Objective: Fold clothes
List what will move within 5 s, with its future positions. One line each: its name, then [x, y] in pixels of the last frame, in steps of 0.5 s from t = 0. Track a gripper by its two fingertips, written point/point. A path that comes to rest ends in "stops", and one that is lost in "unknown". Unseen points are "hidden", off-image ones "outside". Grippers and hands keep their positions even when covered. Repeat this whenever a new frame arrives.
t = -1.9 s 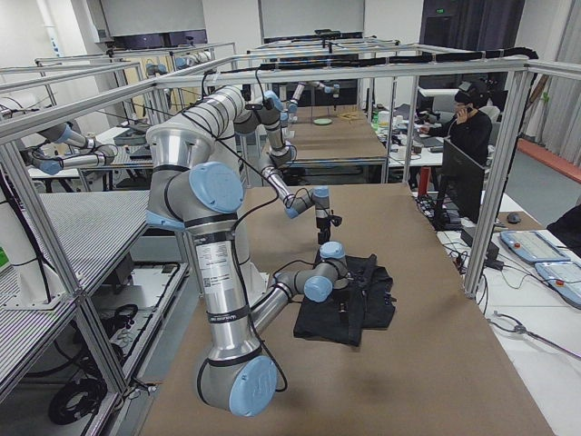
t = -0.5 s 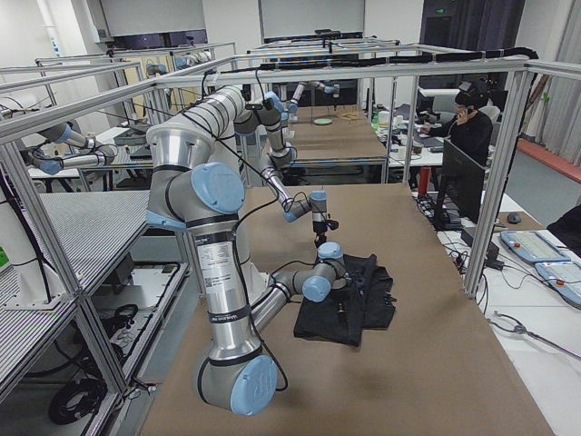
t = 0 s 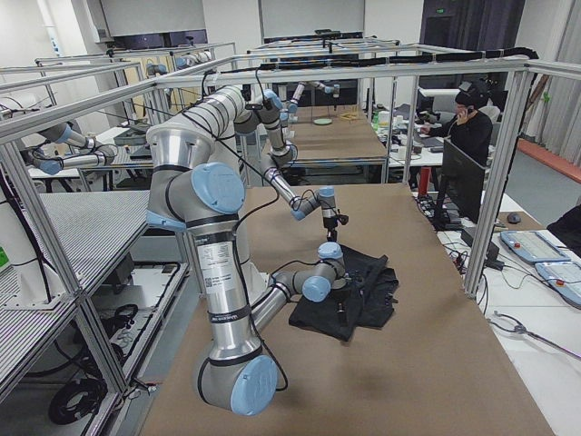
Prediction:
black garment: [345, 292] [361, 291] [377, 289] [384, 289] [385, 290] [385, 290] [385, 290] [385, 290] [384, 290] [383, 291] [375, 295]
left gripper: [343, 326]/[342, 321] [344, 326]/[343, 321] [344, 327]/[343, 321] [344, 327]/[343, 321] [344, 325]/[343, 319] [343, 322]/[344, 316] [342, 320]/[343, 315] [340, 320]/[342, 316] [342, 316]/[343, 314] [341, 313]/[341, 311] [330, 312]/[331, 311]
right gripper: [331, 243]/[334, 243] [365, 247]/[367, 247] [398, 251]/[401, 250] [415, 250]/[418, 247] [417, 246]/[420, 242] [414, 242]/[417, 239] stops

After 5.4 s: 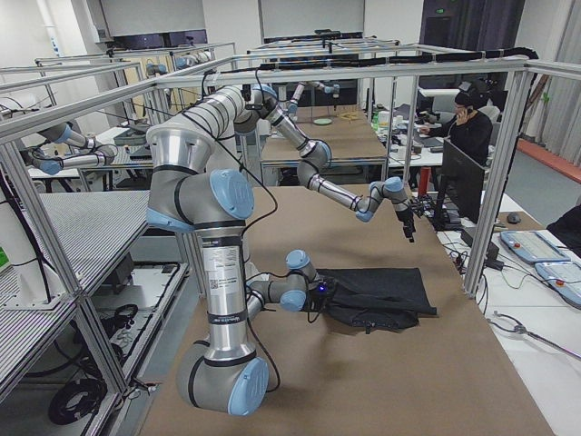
left gripper: [320, 312]/[321, 311] [322, 314]/[324, 309] [333, 307]/[335, 302] [343, 302]/[344, 296] [345, 303]/[346, 298] [347, 305]/[347, 299] [347, 307]/[347, 303] [346, 309]/[346, 306] [342, 317]/[342, 314] [338, 310]/[338, 305] [326, 301]/[327, 295]

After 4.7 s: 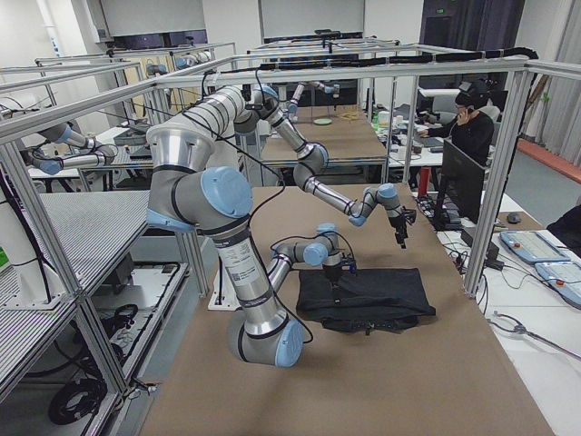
left gripper: [337, 304]/[337, 298] [320, 300]/[322, 294] [315, 302]/[317, 297] [313, 305]/[316, 301] [312, 302]/[313, 299] [310, 303]/[311, 301] [308, 307]/[309, 305] [314, 310]/[314, 306] [321, 312]/[321, 307] [328, 316]/[328, 311] [335, 322]/[335, 317]

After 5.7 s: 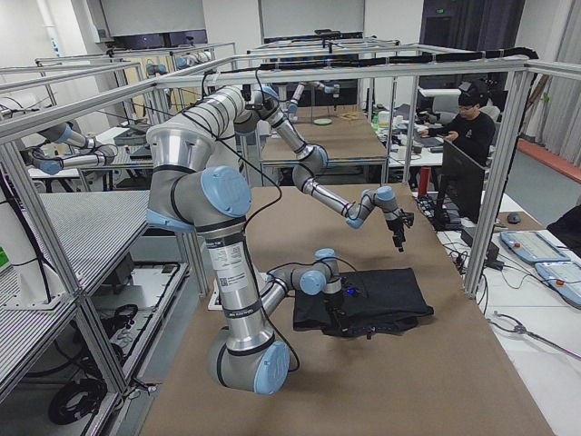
left gripper: [345, 332]/[345, 327] [351, 321]/[351, 316] [358, 311]/[358, 306] [378, 318]/[377, 313] [392, 324]/[391, 319] [403, 329]/[403, 325] [414, 334]/[414, 331] [392, 328]/[394, 324] [371, 321]/[374, 317] [357, 317]/[361, 312] [356, 316]/[359, 312]
right gripper: [400, 253]/[401, 248] [400, 253]/[401, 248] [400, 253]/[401, 248] [400, 253]/[401, 248] [400, 253]/[401, 248] [400, 253]/[401, 248] [400, 252]/[401, 248] [385, 250]/[386, 246] [370, 248]/[371, 243] [353, 251]/[354, 246] [332, 263]/[333, 258]

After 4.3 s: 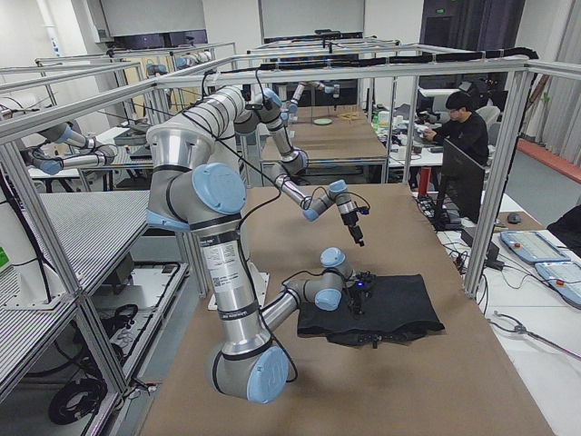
left gripper: [358, 317]/[361, 312] [356, 316]/[360, 312] [355, 316]/[359, 311] [354, 315]/[358, 311] [354, 315]/[358, 311] [354, 315]/[358, 311] [354, 315]/[358, 311] [354, 316]/[358, 312] [352, 318]/[356, 314] [351, 320]/[354, 315] [341, 325]/[345, 320]
right gripper: [361, 246]/[362, 242] [340, 258]/[341, 254] [319, 270]/[320, 266] [305, 279]/[306, 274] [303, 281]/[305, 277] stops

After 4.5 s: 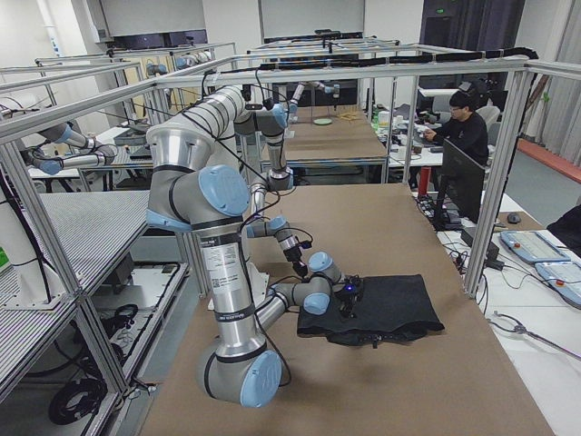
left gripper: [350, 320]/[354, 315] [340, 326]/[344, 321] [330, 331]/[334, 326] [320, 337]/[323, 332] [317, 341]/[321, 335] [316, 342]/[319, 338] [316, 342]/[318, 340] [315, 336]/[317, 334] [317, 339]/[319, 336] [319, 343]/[322, 338] [320, 346]/[323, 342]

